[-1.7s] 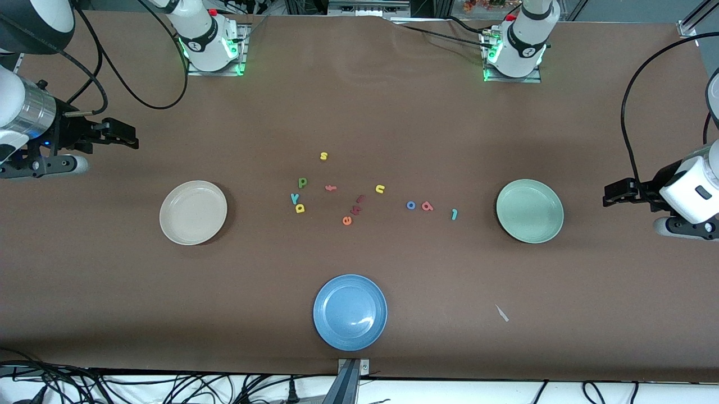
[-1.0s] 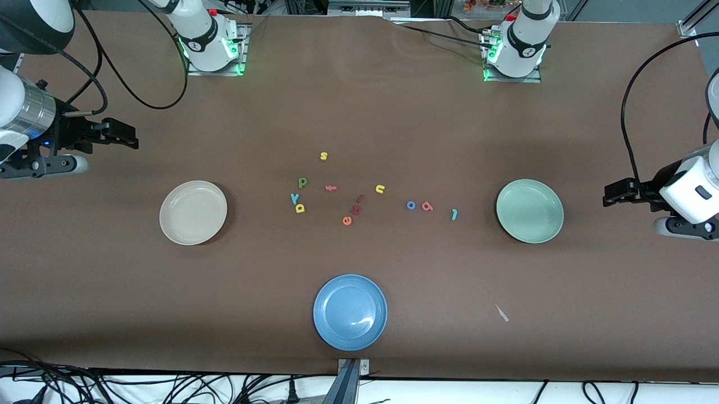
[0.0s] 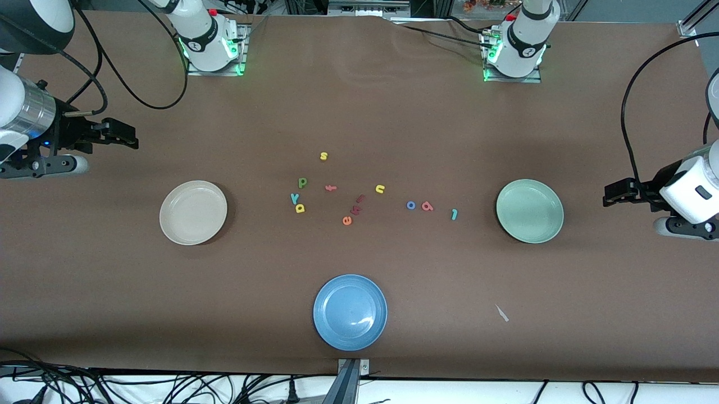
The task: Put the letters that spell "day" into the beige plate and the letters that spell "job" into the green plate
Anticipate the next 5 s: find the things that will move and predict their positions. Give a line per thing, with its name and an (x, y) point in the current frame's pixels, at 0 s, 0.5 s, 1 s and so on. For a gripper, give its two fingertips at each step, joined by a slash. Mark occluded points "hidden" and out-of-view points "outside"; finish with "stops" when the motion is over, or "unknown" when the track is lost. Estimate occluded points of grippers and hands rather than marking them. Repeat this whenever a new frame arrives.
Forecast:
robot's left gripper: (606, 202)/(650, 207) (599, 203)/(642, 208) (596, 205)/(639, 208) (597, 205)/(639, 208) (599, 205)/(641, 208) (596, 206)/(638, 208) (582, 207)/(623, 211) (575, 208)/(614, 212) (545, 209)/(583, 212) (491, 214)/(524, 215) (455, 209)/(484, 210)

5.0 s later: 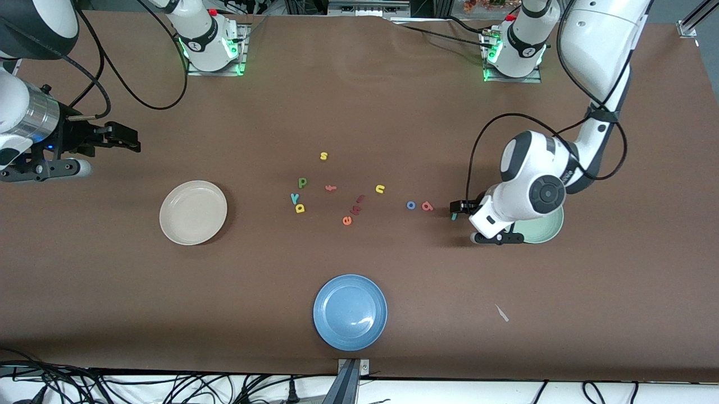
teal letter j: (454, 214) (454, 214) hidden hidden hidden hidden hidden hidden hidden hidden (536, 219)
robot's left gripper: (455, 209)/(484, 210) (443, 209)/(471, 210) (439, 212)/(465, 214) (438, 213)/(461, 215) (441, 214)/(460, 217) (448, 217)/(454, 217) (461, 229)/(463, 229) (532, 229)/(535, 229) (538, 218)/(541, 219) (515, 217)/(541, 217) (436, 208)/(466, 201)
robot's right gripper: (96, 153)/(138, 148) (107, 159)/(148, 153) (139, 173)/(178, 167) (162, 173)/(200, 166) (193, 175)/(231, 168) (235, 179)/(270, 174) (253, 176)/(285, 173) (274, 197)/(304, 193) (285, 205)/(314, 200) (288, 210)/(316, 205) (291, 212)/(316, 206)

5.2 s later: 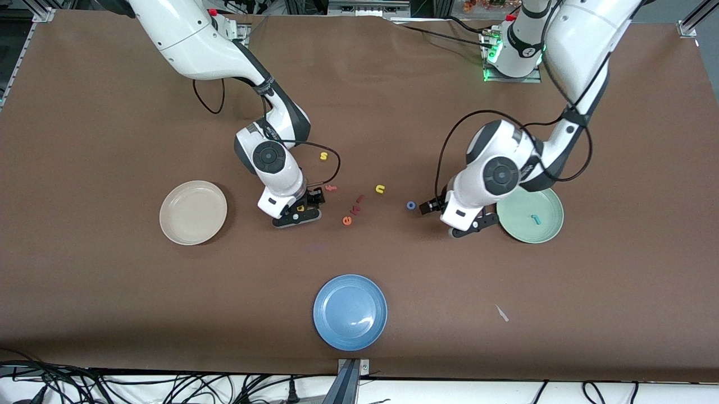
yellow letter a: (300, 209) (300, 209) (300, 209) hidden hidden hidden hidden hidden (197, 195) stops
robot's left gripper: (426, 208)/(454, 198) (417, 211)/(440, 200) (418, 211)/(437, 203) (423, 209)/(430, 206) (444, 221)/(451, 218) (521, 211)/(529, 209) (522, 201)/(534, 201) (505, 207)/(537, 204) (423, 204)/(453, 195) (402, 213)/(428, 203) (398, 208)/(418, 200)
robot's right gripper: (292, 211)/(316, 206) (295, 211)/(313, 207) (301, 210)/(309, 208) (266, 215)/(275, 212) (206, 206)/(215, 202) (189, 202)/(200, 196) (191, 203)/(216, 192) (258, 192)/(284, 186) (281, 192)/(305, 189) (286, 195)/(307, 192) (291, 196)/(300, 195)

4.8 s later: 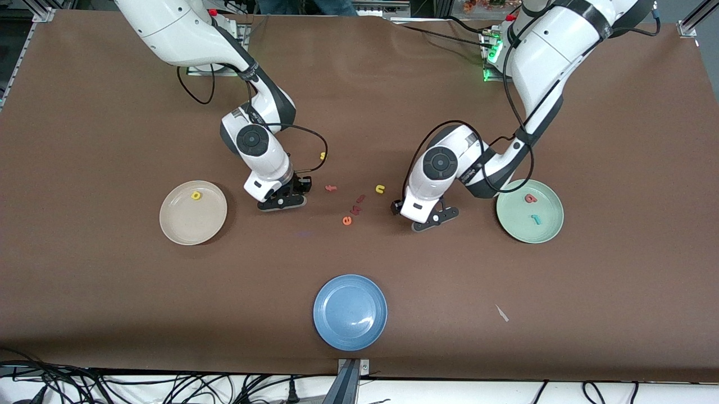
robot's left gripper: (399, 211)/(423, 201) (399, 207)/(417, 201) (403, 207)/(410, 204) (426, 227)/(433, 224) (508, 214)/(517, 212) (515, 203)/(524, 203) (516, 209)/(542, 207) (549, 218)/(587, 213) (573, 216)/(614, 211) (589, 210)/(632, 209) (573, 208)/(615, 209)
robot's right gripper: (289, 196)/(302, 194) (290, 198)/(298, 196) (253, 203)/(261, 201) (190, 201)/(198, 198) (186, 202)/(211, 191) (245, 188)/(271, 183) (284, 179)/(308, 178) (290, 181)/(312, 180) (297, 181)/(308, 181) (287, 184)/(295, 182) (196, 196)/(205, 193)

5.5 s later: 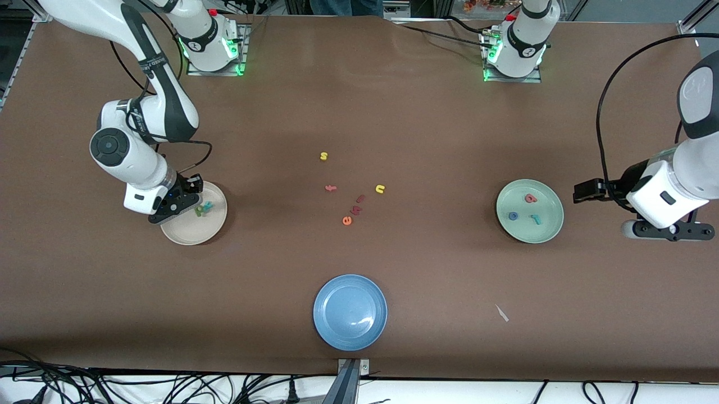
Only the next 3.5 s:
green letter d: (199, 210) (191, 213) (185, 215) stops
robot's left gripper: (575, 198)/(616, 200) (577, 198)/(615, 200) (580, 200)/(622, 202) (588, 200)/(634, 203) (594, 202)/(640, 204) stops
robot's right gripper: (185, 203)/(197, 197) (178, 210)/(192, 203) (167, 205)/(194, 196) (133, 166)/(167, 157) (83, 128)/(128, 118) (68, 137)/(113, 129) (83, 143)/(126, 135) (85, 143)/(128, 135)

